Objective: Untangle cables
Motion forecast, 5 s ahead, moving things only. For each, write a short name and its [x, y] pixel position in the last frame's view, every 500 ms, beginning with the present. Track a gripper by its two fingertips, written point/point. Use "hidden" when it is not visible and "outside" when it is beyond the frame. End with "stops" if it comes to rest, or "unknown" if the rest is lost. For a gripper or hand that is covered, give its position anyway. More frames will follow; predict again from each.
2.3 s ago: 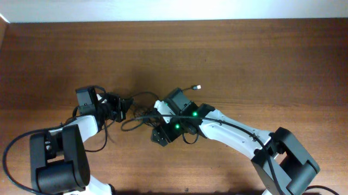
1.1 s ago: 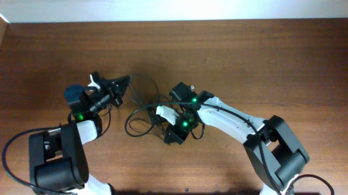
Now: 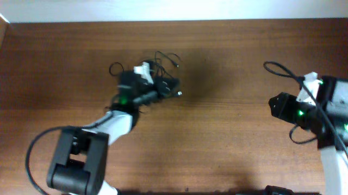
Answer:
black cable with dark plugs: [158, 73] [191, 108] [184, 107] [184, 107] [186, 107] [187, 106] [191, 104] [200, 101] [202, 103] [201, 102] [196, 95]
thin black cable: [159, 73] [188, 106] [182, 104] [183, 104] [185, 105] [185, 105] [189, 105] [197, 105] [200, 108] [200, 108] [190, 110]
black cable with silver USB plug: [163, 80] [204, 130] [202, 129] [202, 129] [202, 129] [202, 129] [204, 128] [209, 127] [209, 127] [209, 127] [204, 124]
robot's left gripper: [178, 81]/[178, 81] [164, 105]/[187, 114] [111, 108]/[138, 93] [127, 108]/[148, 89] [144, 105]/[165, 92] [143, 105]/[164, 92] [144, 105]/[165, 91] [173, 102]/[195, 94] [179, 79]/[197, 85] [191, 70]/[201, 82] [195, 80]/[198, 84]
robot's right gripper: [270, 101]/[284, 107] [253, 102]/[270, 108] [187, 109]/[198, 108] [185, 107]/[187, 107] [196, 95]/[216, 92] [228, 107]/[245, 108] [226, 107]/[226, 107] [221, 94]/[221, 94] [221, 99]/[222, 99] [222, 102]/[222, 102] [222, 102]/[222, 102]

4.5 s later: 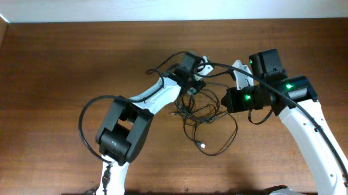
black cable with dark plugs: [201, 102] [196, 95] [191, 88] [169, 82] [124, 78] [117, 71] [130, 71] [116, 81] [87, 95] [57, 109] [47, 133]
thin black cable: [200, 108] [190, 110] [180, 112] [187, 110] [218, 102] [229, 100] [233, 102] [235, 102] [232, 101] [229, 100] [228, 100]
black cable with silver USB plug: [209, 127] [204, 124] [198, 121] [192, 117] [185, 111] [182, 108] [187, 110] [204, 113] [226, 116] [248, 120] [253, 120]
robot's left gripper: [191, 70]/[201, 82] [195, 80]/[198, 84] [172, 45]/[172, 45] [186, 50]/[186, 50] [64, 34]/[64, 34] [77, 33]/[77, 33] [87, 42]/[87, 42] [116, 47]/[116, 47] [43, 50]/[43, 50] [24, 96]/[24, 96] [28, 142]/[28, 142]
robot's right gripper: [222, 102]/[222, 102] [222, 102]/[222, 102] [215, 108]/[231, 111] [188, 82]/[205, 85] [264, 93]/[282, 109] [226, 91]/[242, 102] [153, 102]/[157, 90] [154, 93]/[155, 92] [241, 90]/[244, 90] [249, 97]/[255, 98] [247, 98]/[253, 99]

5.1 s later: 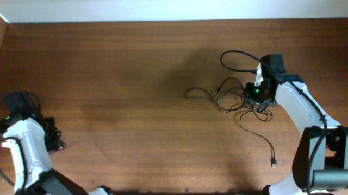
black cable with dark plugs: [46, 138] [84, 119] [84, 116] [84, 115] [73, 118] [65, 122] [63, 122] [39, 149] stops
thin black cable: [228, 100] [228, 100] [228, 104] [228, 104] [228, 104] [228, 104] [228, 104] [228, 104] [228, 104] [224, 101] [216, 96]
black cable with silver USB plug: [253, 120] [253, 120] [256, 129] [256, 129] [256, 129] [256, 129] [256, 129] [256, 129] [256, 129] [254, 127] [251, 125]
robot's left gripper: [53, 143]/[52, 142] [112, 92]/[124, 81] [46, 143]/[52, 116] [141, 77]/[165, 75] [70, 140]/[85, 119] [104, 75]/[104, 74] [97, 92]/[97, 92] [68, 140]/[68, 140] [137, 79]/[152, 73] [137, 82]/[158, 77] [137, 82]/[158, 77]
robot's right gripper: [247, 98]/[253, 99] [229, 97]/[251, 102] [224, 110]/[245, 115] [238, 96]/[263, 106] [242, 100]/[267, 109] [250, 106]/[259, 109] [255, 116]/[255, 116] [254, 115]/[254, 115] [241, 106]/[249, 109] [212, 95]/[220, 100] [204, 81]/[204, 81]

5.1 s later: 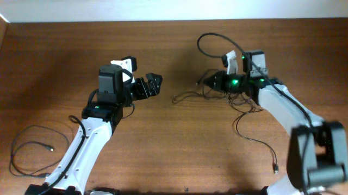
thin black cable: [215, 95] [210, 96] [204, 100] [178, 86] [151, 77] [97, 87] [55, 95] [56, 95] [57, 95] [59, 95] [60, 95]
black cable with silver USB plug: [250, 125] [238, 123] [231, 126] [221, 117] [217, 112] [214, 116] [212, 119] stops
robot's left gripper: [141, 82]/[161, 78] [171, 90]/[192, 92] [187, 103]/[187, 103] [158, 79]/[158, 79] [158, 70]/[158, 70] [100, 71]/[100, 71] [44, 76]/[44, 75] [18, 82]/[20, 59] [83, 75]/[72, 54] [172, 83]/[196, 80] [117, 93]/[144, 82]
robot's right gripper: [204, 81]/[205, 81] [197, 82]/[197, 82] [214, 49]/[214, 49] [235, 87]/[246, 89] [178, 82]/[196, 87] [180, 91]/[203, 96] [202, 93]/[227, 98] [193, 97]/[218, 100] [192, 98]/[216, 100] [251, 79]/[279, 91] [221, 98]/[237, 91]

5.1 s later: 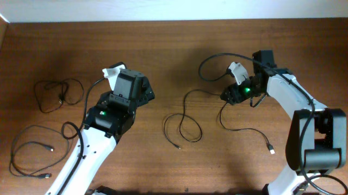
black cable with silver USB plug: [212, 119] [189, 128] [181, 138] [178, 141] [182, 133] [174, 102] [158, 112] [150, 111] [146, 102] [79, 30] [59, 56]
robot's left gripper: [116, 94]/[143, 84] [108, 95]/[134, 81] [82, 103]/[100, 81] [54, 119]/[64, 92] [51, 128]/[57, 100] [52, 129]/[59, 101] [86, 112]/[94, 87] [139, 132]/[155, 112] [140, 123]/[140, 123] [70, 40]/[71, 39] [45, 68]/[47, 55]
robot's right gripper: [221, 97]/[233, 90] [210, 107]/[210, 107] [180, 135]/[194, 130] [160, 156]/[181, 141] [167, 154]/[172, 149] [159, 70]/[159, 70] [180, 79]/[204, 71] [230, 71]/[259, 69] stops

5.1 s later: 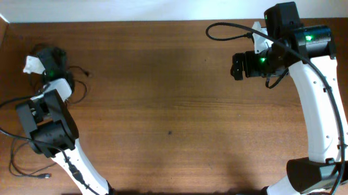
robot's left gripper: [48, 71]/[52, 49] [78, 43]/[89, 19] [63, 85]/[93, 69] [85, 163]/[113, 148] [83, 158]/[113, 148] [90, 132]/[117, 127] [104, 117]/[133, 121] stops
robot's right gripper: [232, 72]/[261, 70] [232, 72]/[262, 70] [232, 72]/[262, 70] [232, 73]/[261, 70] [232, 73]/[261, 70] [232, 73]/[261, 70] [232, 73]/[261, 70] [232, 73]/[261, 70] [236, 76]/[265, 75] [279, 122]/[319, 123] [266, 111]/[297, 112]

